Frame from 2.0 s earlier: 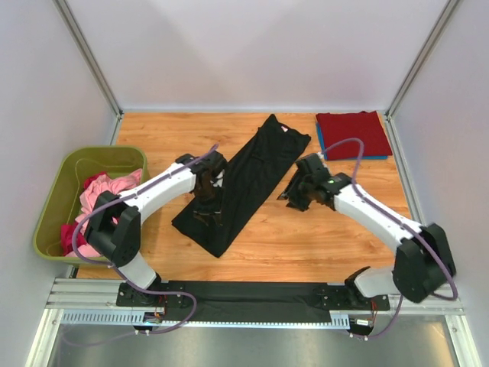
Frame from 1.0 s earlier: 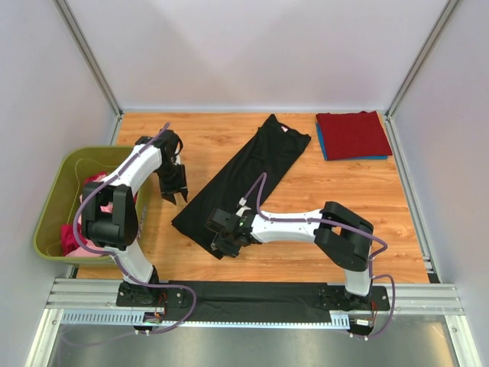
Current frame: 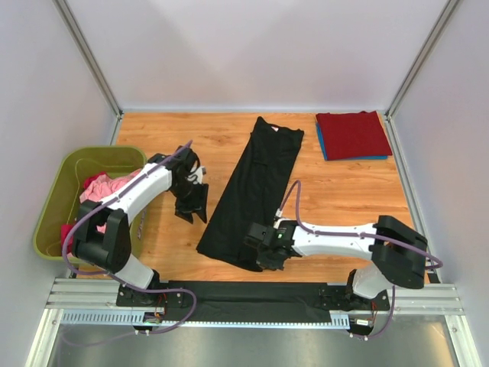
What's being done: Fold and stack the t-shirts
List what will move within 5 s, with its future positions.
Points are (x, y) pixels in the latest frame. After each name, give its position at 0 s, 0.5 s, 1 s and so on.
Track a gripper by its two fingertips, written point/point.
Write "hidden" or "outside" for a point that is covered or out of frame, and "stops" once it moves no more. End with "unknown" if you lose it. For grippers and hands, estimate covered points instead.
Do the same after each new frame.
robot's left gripper: (194, 223)/(206, 222) (199, 245)/(211, 245) (196, 249)/(205, 249) (209, 259)/(209, 259) (205, 251)/(213, 249) (198, 242)/(206, 240) (199, 243)/(206, 242) (199, 244)/(205, 243) (198, 244)/(205, 243) (197, 244)/(205, 243) (200, 246)/(211, 244)
robot's right gripper: (264, 267)/(264, 267) (268, 264)/(278, 267) (258, 272)/(269, 276) (266, 276)/(266, 276) (258, 262)/(266, 264) (265, 264)/(275, 265) (263, 264)/(271, 264) (259, 264)/(267, 264) (263, 265)/(263, 265) (249, 262)/(249, 262) (251, 262)/(259, 261)

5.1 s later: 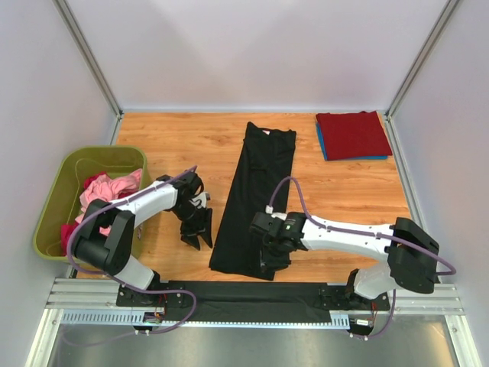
black t-shirt: (258, 203) (258, 203) (258, 203) (260, 204) (261, 205) (261, 205) (261, 205) (262, 202) (262, 189) (264, 181) (266, 175)
robot's left gripper: (201, 248)/(212, 247) (204, 256)/(213, 254) (206, 263)/(213, 261) (211, 269)/(218, 267) (217, 267)/(218, 267) (213, 270)/(221, 267) (221, 269)/(221, 269) (225, 258)/(225, 258) (228, 228)/(228, 228) (234, 195)/(234, 195) (238, 177)/(238, 177)
robot's right gripper: (263, 269)/(271, 270) (268, 276)/(275, 278) (270, 277)/(270, 277) (277, 279)/(277, 279) (279, 278)/(279, 278) (279, 279)/(279, 279) (280, 279)/(280, 279) (281, 270)/(281, 270) (288, 238)/(288, 238) (293, 202)/(293, 202) (297, 181)/(297, 181)

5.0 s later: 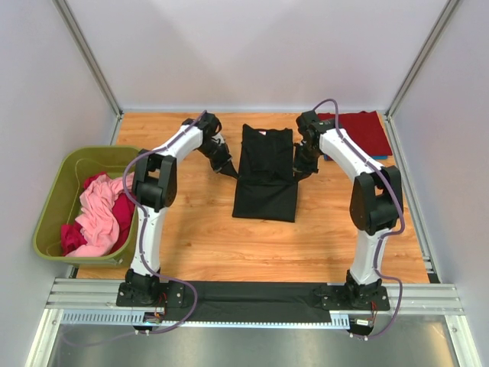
black t-shirt: (266, 175) (266, 174) (265, 172) (265, 171) (265, 171) (265, 172) (265, 172) (261, 186) (262, 197) stops
robot's left gripper: (238, 177)/(238, 177) (237, 172)/(237, 172) (235, 166)/(241, 162) (231, 194)/(237, 192) (235, 210)/(241, 207) (233, 211)/(237, 209) (233, 210)/(236, 209) (227, 221)/(227, 221) (215, 248)/(220, 246) (238, 205)/(238, 205) (239, 201)/(239, 201)
robot's right gripper: (296, 181)/(296, 181) (294, 172)/(294, 172) (296, 165)/(302, 167) (298, 192)/(304, 193) (288, 202)/(294, 204) (290, 205)/(299, 208) (288, 207)/(295, 210) (293, 222)/(293, 222) (292, 238)/(297, 240) (293, 213)/(293, 213) (288, 201)/(288, 201)

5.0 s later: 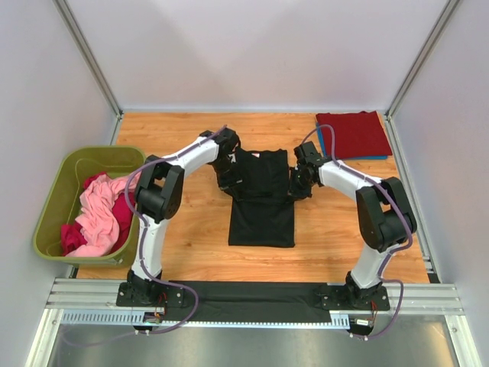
robot's left gripper: (239, 199)/(239, 199) (221, 186)/(225, 184) (236, 192)/(239, 190) (234, 191)/(237, 189) (231, 182)/(236, 181) (235, 220)/(240, 219) (223, 237)/(229, 236) (222, 228)/(231, 227) (229, 244)/(238, 242) stops
robot's right gripper: (288, 200)/(288, 200) (288, 185)/(290, 186) (289, 189)/(292, 189) (290, 189)/(291, 190) (290, 188)/(293, 188) (279, 221)/(279, 221) (283, 237)/(283, 237) (289, 229)/(292, 231) (298, 240)/(302, 241) stops

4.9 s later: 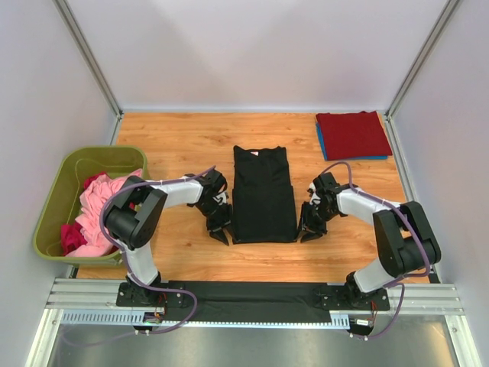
black t-shirt: (264, 196) (264, 196) (264, 196) (264, 196) (263, 199) (263, 201) (262, 188) (260, 177) (261, 170) stops
robot's left gripper: (229, 243)/(236, 240) (227, 241)/(235, 238) (230, 240)/(237, 237) (235, 239)/(235, 239) (230, 239)/(230, 239) (228, 238)/(228, 238) (229, 201)/(229, 201) (231, 156)/(231, 156) (232, 134)/(236, 130) (234, 161)/(240, 158) (225, 178)/(232, 175)
robot's right gripper: (295, 239)/(300, 240) (293, 236)/(300, 239) (293, 240)/(299, 243) (296, 242)/(296, 242) (299, 242)/(299, 242) (302, 235)/(302, 235) (299, 203)/(299, 203) (290, 157)/(290, 157) (288, 142)/(297, 145) (286, 158)/(296, 161) (283, 179)/(292, 182)

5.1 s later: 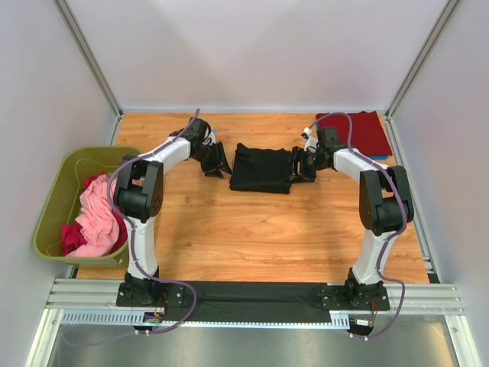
black t-shirt: (261, 170) (261, 174) (259, 184) (256, 206) (253, 222) stops
robot's left gripper: (224, 177)/(232, 173) (232, 183)/(238, 180) (235, 192)/(235, 192) (220, 236)/(226, 234) (217, 200)/(225, 201) (228, 198)/(234, 198) (232, 204)/(238, 206) (229, 207)/(235, 208) (228, 203)/(235, 206) (224, 206)/(231, 209) (229, 206)/(229, 206)
robot's right gripper: (282, 178)/(291, 181) (281, 177)/(289, 180) (285, 192)/(285, 192) (278, 237)/(280, 238) (276, 199)/(284, 199) (281, 197)/(287, 196) (280, 203)/(286, 202) (279, 208)/(285, 207) (279, 208)/(285, 207) (279, 207)/(284, 206) (282, 206)/(282, 206)

